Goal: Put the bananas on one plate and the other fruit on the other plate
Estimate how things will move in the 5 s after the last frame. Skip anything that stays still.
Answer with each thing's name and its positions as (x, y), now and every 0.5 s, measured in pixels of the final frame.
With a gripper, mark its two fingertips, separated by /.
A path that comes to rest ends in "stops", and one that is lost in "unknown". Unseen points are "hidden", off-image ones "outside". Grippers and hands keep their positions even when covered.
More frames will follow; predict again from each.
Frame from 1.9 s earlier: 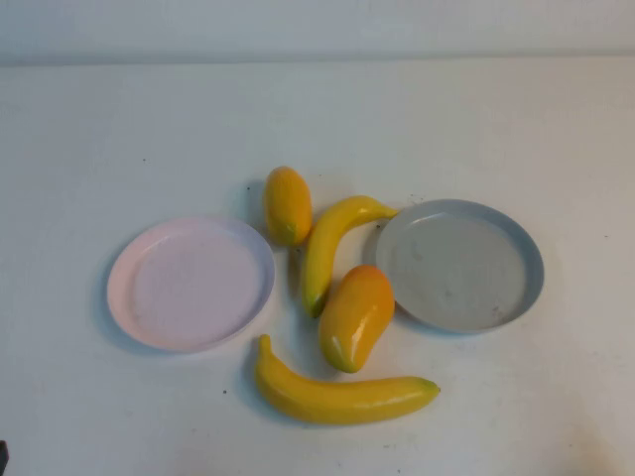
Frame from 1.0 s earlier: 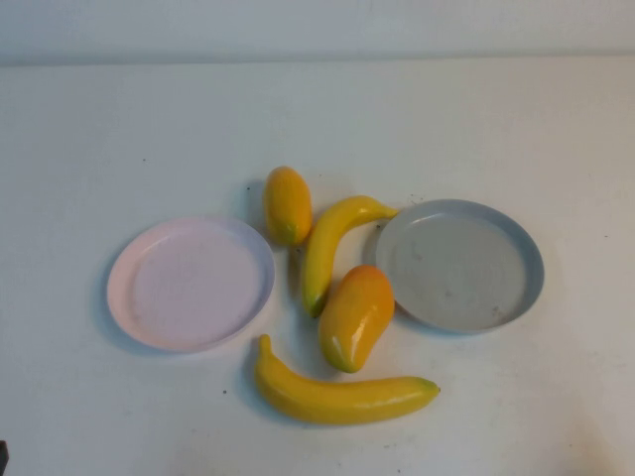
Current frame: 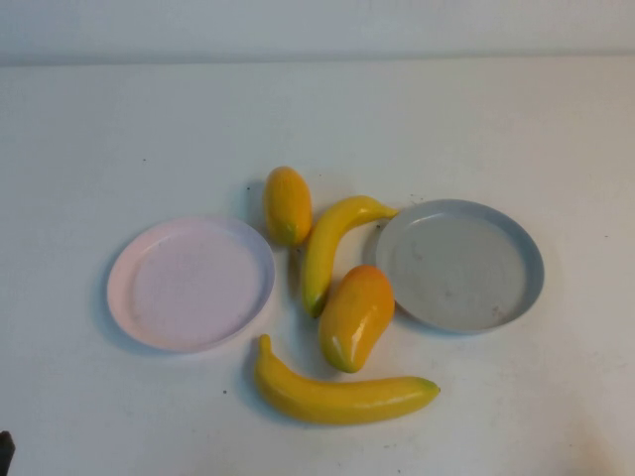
large orange-yellow mango: (356, 317) (356, 317) (356, 317) (356, 317) (356, 317) (356, 317) (354, 319) (344, 308) (292, 261) (197, 279) (178, 283)
robot's left gripper: outside outside (40, 376)/(40, 376) (214, 248)/(214, 248) (369, 285)/(369, 285) (348, 268)/(392, 300) (338, 285)/(387, 323) (340, 293)/(379, 325) (249, 214)/(295, 237) (150, 258)/(198, 273) (161, 225)/(221, 242)

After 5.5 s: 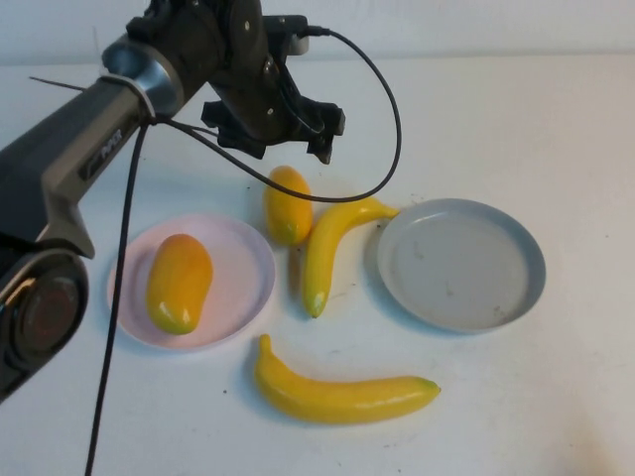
large orange-yellow mango: (180, 284) (173, 284) (172, 284) (172, 285) (167, 286) (148, 290) (138, 294) stops
yellow mango: (288, 206) (288, 206) (275, 215) (262, 224) (240, 266) (231, 292) stops
robot's left gripper: (267, 152)/(324, 155) (263, 181)/(317, 187) (273, 194)/(313, 200) (259, 159)/(304, 173) (217, 264)/(262, 279) (208, 258)/(266, 278) (208, 219)/(216, 222) (138, 301)/(139, 302) (118, 303)/(119, 303) outside outside

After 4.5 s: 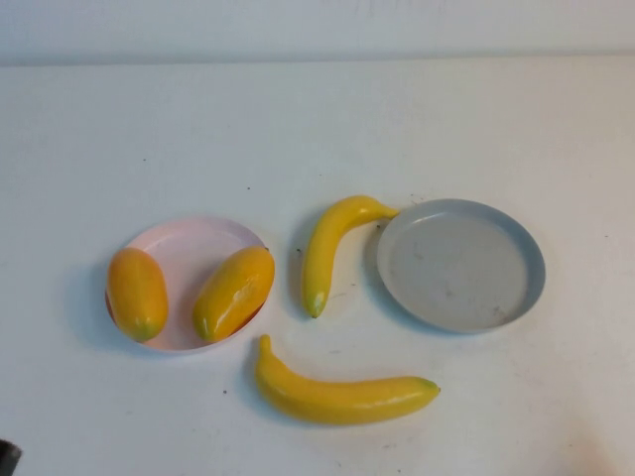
long yellow banana: (338, 396) (338, 396) (338, 396) (338, 396) (338, 396) (338, 396) (338, 396) (338, 396) (338, 396) (338, 396) (339, 379)
robot's right gripper: outside outside outside outside outside outside outside (429, 392)/(441, 357) (393, 407)/(395, 361) (387, 422)/(387, 379) (385, 416)/(385, 385)

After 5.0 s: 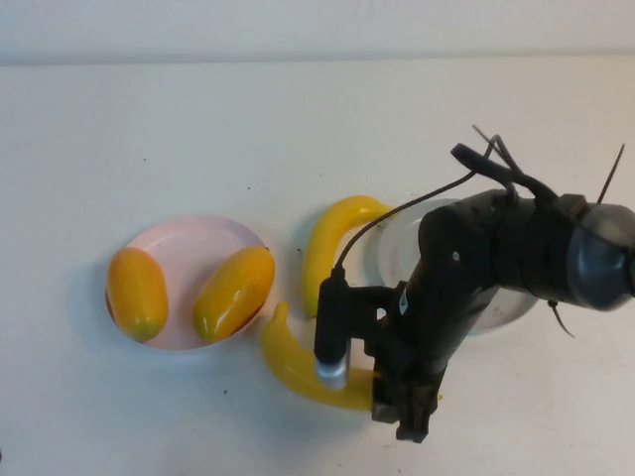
long yellow banana: (339, 379) (444, 266) (467, 259) (470, 264) stops
curved yellow banana: (330, 243) (330, 243) (330, 243) (330, 243) (330, 243) (329, 243) (351, 198) (416, 209) (420, 257) stops
robot's right gripper: (385, 416)/(385, 385) (447, 295)/(474, 279) (463, 301)/(494, 293) (393, 237)/(437, 231) (308, 242)/(350, 236) (303, 266)/(339, 261) (303, 217)/(332, 214) (403, 241)/(433, 239) (398, 275)/(433, 273) (429, 269)/(459, 267) (605, 386)/(605, 386)

